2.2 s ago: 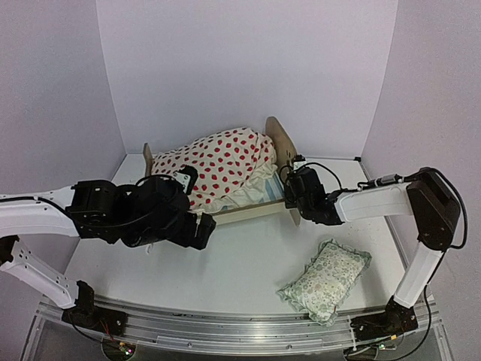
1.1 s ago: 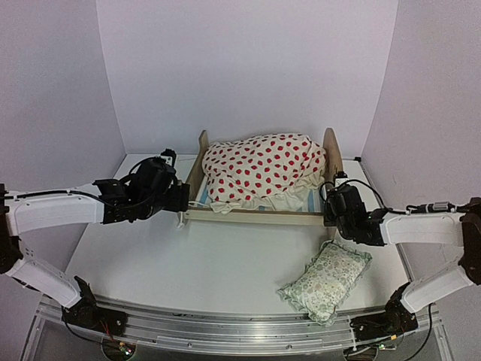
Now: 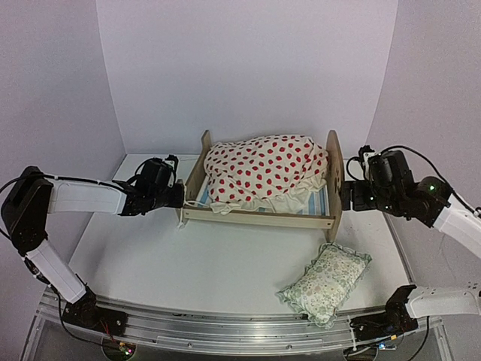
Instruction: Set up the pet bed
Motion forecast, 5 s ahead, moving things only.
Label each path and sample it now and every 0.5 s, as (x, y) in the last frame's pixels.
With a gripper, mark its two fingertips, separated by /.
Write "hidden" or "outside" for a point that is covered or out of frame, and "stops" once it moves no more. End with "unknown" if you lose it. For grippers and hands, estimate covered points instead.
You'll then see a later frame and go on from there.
wooden pet bed frame: (265, 188) (262, 195) (265, 207) (264, 211) stops
strawberry-print cushion with ties: (265, 172) (260, 179) (265, 192) (265, 195) (263, 194) (259, 195) stops
green floral pillow: (326, 283) (325, 291) (313, 303) (305, 305) stops
robot's left gripper: (178, 192)/(180, 192) (173, 202)/(176, 202) (172, 216)/(175, 216) (168, 218)/(174, 219) (163, 204)/(178, 205) (162, 204)/(175, 208) (177, 187)/(188, 195) (176, 192)/(190, 211) (183, 192)/(196, 208) (186, 192)/(186, 192) (178, 186)/(180, 188)
robot's right gripper: (339, 192)/(371, 190) (252, 201)/(284, 191) (211, 222)/(238, 212) (220, 221)/(221, 220) (210, 192)/(210, 192) (204, 180)/(205, 180) (201, 167)/(202, 166) (203, 171)/(204, 171) (205, 170)/(206, 170) (207, 172)/(208, 171) (207, 174)/(208, 174)

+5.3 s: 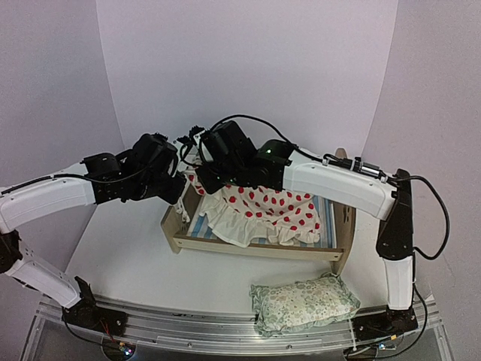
robot's left gripper: (176, 179)/(181, 182) (172, 192)/(182, 195) (160, 215)/(176, 221) (187, 214)/(201, 225) (198, 213)/(209, 222) (187, 210)/(199, 219) (186, 214)/(200, 224) (200, 209)/(200, 209) (187, 200)/(187, 200) (180, 205)/(180, 205) (162, 240)/(174, 243)
robot's right gripper: (207, 171)/(207, 170) (208, 171)/(209, 171) (205, 183)/(206, 183) (210, 179)/(211, 179) (221, 179)/(222, 179) (219, 178)/(220, 178) (220, 176)/(221, 176) (225, 177)/(225, 177) (226, 175)/(226, 175) (222, 180)/(223, 180) (216, 193)/(216, 192)

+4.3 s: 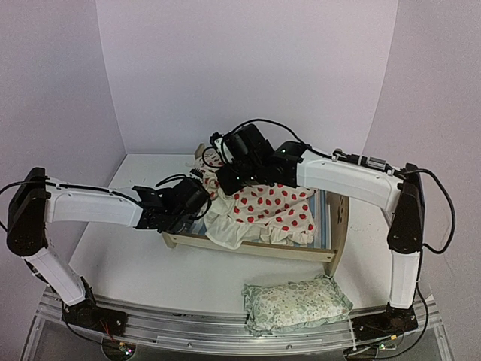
robot's left gripper: (181, 202)/(181, 202) (173, 217)/(175, 217) (159, 222)/(180, 227) (182, 205)/(193, 215) (183, 199)/(195, 210) (194, 201)/(198, 205) (186, 195)/(187, 195) (180, 190)/(180, 190) (176, 184)/(177, 185) (170, 183)/(174, 187) (155, 199)/(181, 216)
robot's right gripper: (224, 177)/(225, 177) (217, 190)/(217, 189) (216, 194)/(216, 193) (217, 196)/(217, 196) (216, 196)/(217, 196) (216, 196)/(217, 196) (216, 194)/(217, 194) (214, 192)/(215, 192) (213, 190)/(213, 190) (215, 193)/(215, 193) (214, 199)/(214, 199)

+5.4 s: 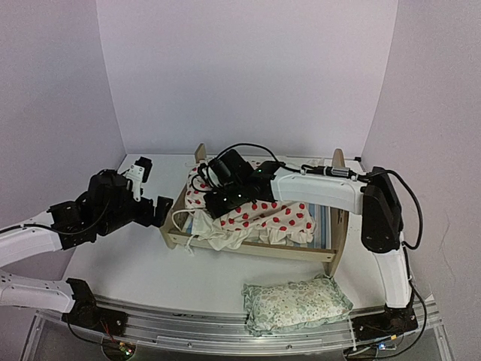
wooden pet bed frame: (259, 211) (259, 211) (261, 211) (263, 211) (266, 211) (269, 210) (272, 209) (277, 205) stops
strawberry-print cushion with ties: (254, 201) (254, 201) (255, 202) (257, 202) (259, 201) (262, 199) (265, 198) (270, 194) (272, 191) stops
robot's left gripper: (142, 193)/(171, 203) (152, 217)/(169, 223) (162, 215)/(164, 215) (164, 214)/(166, 215) (165, 212)/(167, 213) (167, 213)/(169, 214) (173, 206)/(175, 207) (179, 195)/(182, 196) (176, 189)/(188, 194) (150, 189)/(176, 193) (152, 218)/(172, 218)
robot's right gripper: (210, 207)/(210, 207) (206, 214)/(213, 211) (206, 215)/(219, 210) (205, 202)/(227, 192) (214, 274)/(232, 261) (200, 279)/(216, 267) (201, 273)/(218, 261) (204, 276)/(221, 263) (205, 275)/(223, 262) (198, 242)/(217, 235) (197, 238)/(213, 234)

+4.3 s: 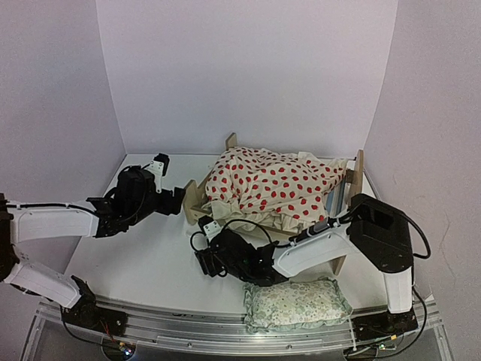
robot's left gripper: (158, 185)/(184, 192) (148, 209)/(171, 209) (156, 224)/(174, 224) (163, 234)/(179, 235) (180, 232)/(194, 234) (191, 231)/(199, 233) (188, 235)/(188, 235) (183, 229)/(183, 229) (180, 229)/(180, 229) (181, 232)/(181, 232) (189, 255)/(189, 255)
robot's right gripper: (197, 253)/(216, 243) (197, 238)/(214, 232) (200, 233)/(209, 230) (217, 241)/(217, 241) (218, 250)/(221, 249) (221, 251)/(230, 247) (207, 246)/(225, 239) (197, 238)/(215, 232) (197, 225)/(207, 223) (215, 233)/(215, 233) (215, 251)/(215, 251)

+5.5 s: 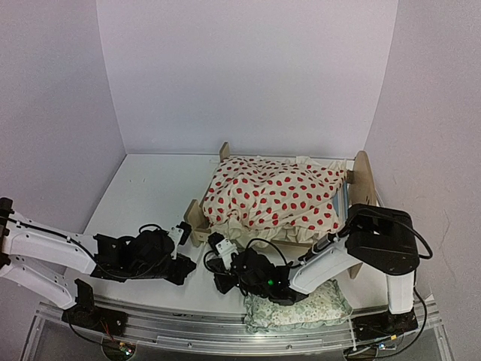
robot's left gripper: (194, 266)/(194, 266) (190, 261)/(190, 261) (194, 259)/(194, 259) (200, 262)/(200, 262) (214, 265)/(223, 268) (201, 249)/(215, 252) (189, 255)/(200, 265) (210, 247)/(215, 264) (204, 255)/(203, 270) (208, 250)/(208, 266) (210, 252)/(209, 267)
robot's right gripper: (209, 263)/(209, 262) (187, 274)/(187, 274) (197, 285)/(208, 276) (209, 282)/(222, 271) (224, 273)/(240, 263) (219, 271)/(235, 260) (227, 269)/(242, 260) (266, 257)/(282, 247) (281, 259)/(297, 248) (283, 260)/(299, 250) (283, 263)/(299, 252)

